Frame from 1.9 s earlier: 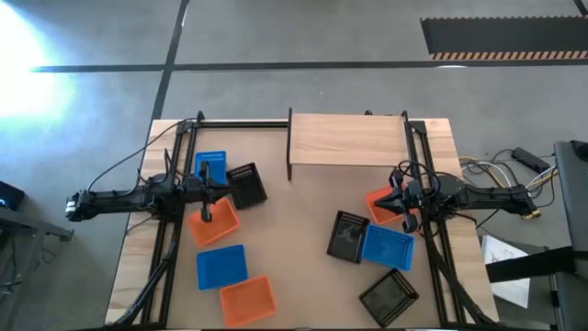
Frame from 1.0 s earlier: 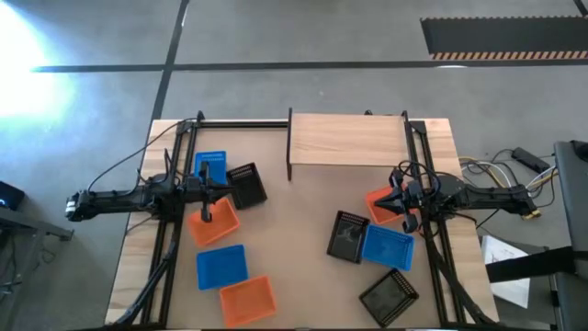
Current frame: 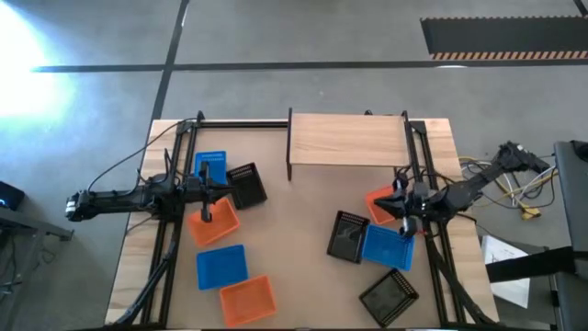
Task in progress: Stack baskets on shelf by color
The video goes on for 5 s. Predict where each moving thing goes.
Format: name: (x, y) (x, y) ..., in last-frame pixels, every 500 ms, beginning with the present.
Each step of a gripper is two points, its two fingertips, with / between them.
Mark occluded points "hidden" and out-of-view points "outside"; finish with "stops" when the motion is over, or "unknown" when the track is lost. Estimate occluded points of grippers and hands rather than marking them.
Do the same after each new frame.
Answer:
black plastic basket: (348, 237) (348, 237) (348, 237) (348, 237) (337, 229) (345, 178) (363, 143) (392, 134) stops
robot's right gripper: (369, 206)/(369, 206) (353, 211)/(353, 209) (340, 261)/(341, 248) (343, 264)/(344, 256) (335, 249)/(335, 249) (327, 218)/(327, 218) (365, 160)/(365, 160) (391, 153)/(391, 152) (395, 151)/(399, 141) (371, 199)/(375, 193) (368, 215)/(375, 209)

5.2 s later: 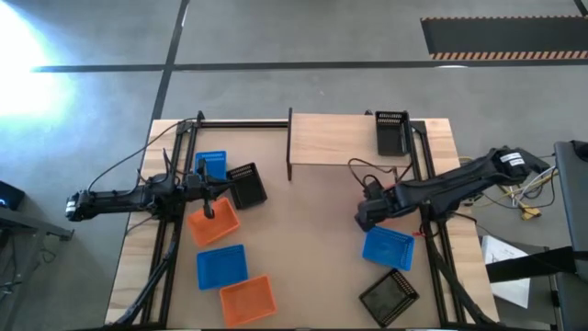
orange plastic basket: (390, 203) (376, 196) (318, 204) (348, 139) (353, 135) (357, 132) stops
blue plastic basket: (388, 247) (388, 247) (388, 247) (388, 247) (388, 247) (388, 247) (388, 247) (388, 247) (377, 242) (326, 213) (302, 156)
robot's right gripper: (368, 214)/(375, 208) (363, 215)/(363, 215) (329, 223)/(329, 223) (354, 158)/(354, 158) (358, 151)/(358, 149) (351, 169)/(352, 162) (354, 231)/(356, 229) (361, 242)/(371, 240) (356, 247)/(363, 244) (324, 251)/(324, 251) (303, 169)/(303, 169)

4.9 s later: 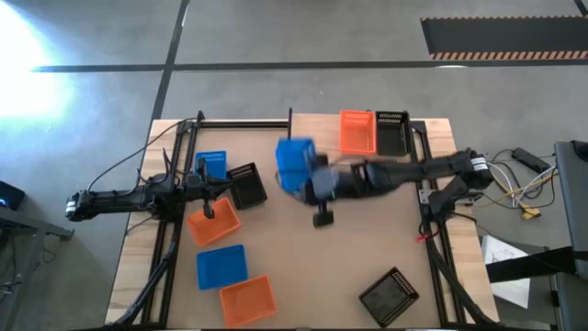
blue plastic basket: (298, 165) (319, 122) (311, 132) stops
robot's right gripper: (299, 188)/(299, 188) (313, 143)/(313, 143) (309, 153)/(309, 146) (326, 153)/(327, 144) (354, 150)/(356, 143) (356, 152)/(356, 151) (352, 150)/(352, 150) (350, 151)/(351, 145) (312, 153)/(313, 146) (305, 153)/(305, 152) (303, 155)/(303, 155)

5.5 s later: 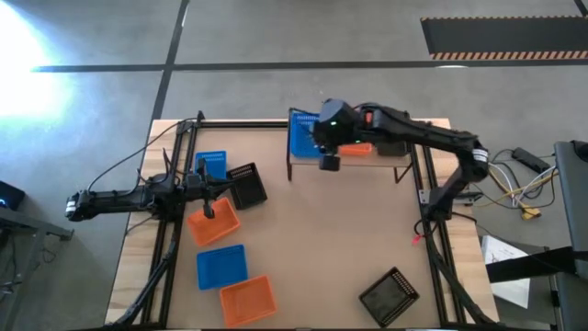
robot's right gripper: (314, 142)/(314, 134) (352, 143)/(353, 137) (354, 151)/(354, 148) (348, 149)/(349, 144) (350, 154)/(351, 151) (350, 156)/(352, 148) (351, 154)/(352, 153) (346, 157)/(346, 156) (349, 154)/(349, 148) (383, 157)/(384, 149) (390, 154)/(391, 149)

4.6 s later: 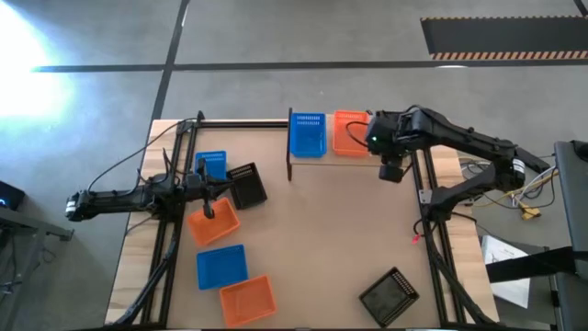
robot's left gripper: (234, 183)/(234, 183) (234, 183)/(234, 183) (234, 183)/(234, 183) (234, 183)/(234, 183) (234, 183)/(234, 183) (234, 183)/(234, 183) (234, 183)/(234, 183) (228, 175)/(228, 175) (238, 179)/(239, 179) (215, 179)/(217, 187) (222, 180)/(223, 188)
robot's right gripper: (385, 156)/(386, 149) (391, 155)/(392, 150) (387, 152)/(387, 152) (387, 152)/(387, 151) (383, 150)/(386, 145) (340, 206)/(342, 203) (314, 222)/(315, 220) (318, 217)/(319, 215) (324, 207)/(324, 204) stops

